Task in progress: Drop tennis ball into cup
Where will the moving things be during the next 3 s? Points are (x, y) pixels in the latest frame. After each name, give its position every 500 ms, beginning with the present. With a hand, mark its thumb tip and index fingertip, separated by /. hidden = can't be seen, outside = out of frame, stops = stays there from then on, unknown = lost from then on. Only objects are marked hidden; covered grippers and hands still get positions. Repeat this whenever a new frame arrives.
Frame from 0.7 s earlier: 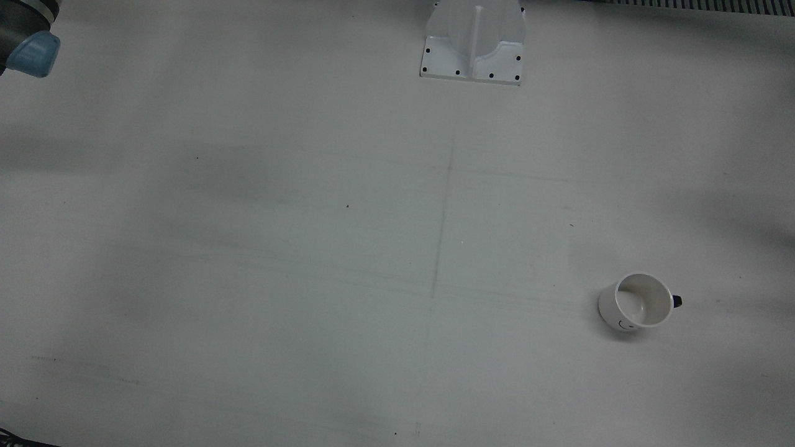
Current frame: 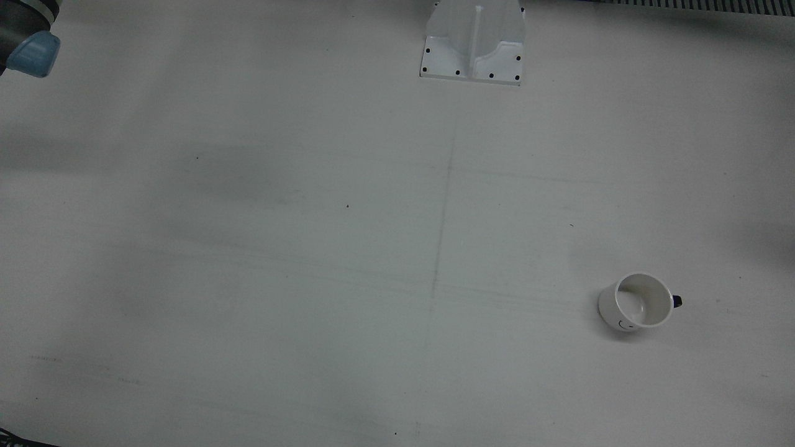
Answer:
yellow tennis ball: hidden hidden (679, 294) (683, 292) (688, 290) (667, 297) (643, 305)
five-fingered robot hand: outside outside (671, 225)/(622, 338) (672, 228)/(626, 346) (673, 232)/(630, 359) outside outside

